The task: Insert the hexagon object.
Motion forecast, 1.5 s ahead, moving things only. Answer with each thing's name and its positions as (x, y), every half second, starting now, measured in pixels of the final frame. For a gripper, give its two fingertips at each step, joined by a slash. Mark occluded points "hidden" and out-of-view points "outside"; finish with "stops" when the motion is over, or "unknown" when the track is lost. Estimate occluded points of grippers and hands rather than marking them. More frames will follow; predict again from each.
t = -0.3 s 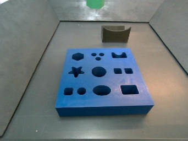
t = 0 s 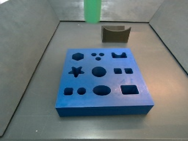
green hexagonal peg: (93, 6) (87, 25) (76, 40) (77, 44)
robot gripper: outside (79, 19)/(94, 24) (68, 35)/(81, 41) (69, 38)/(82, 44)

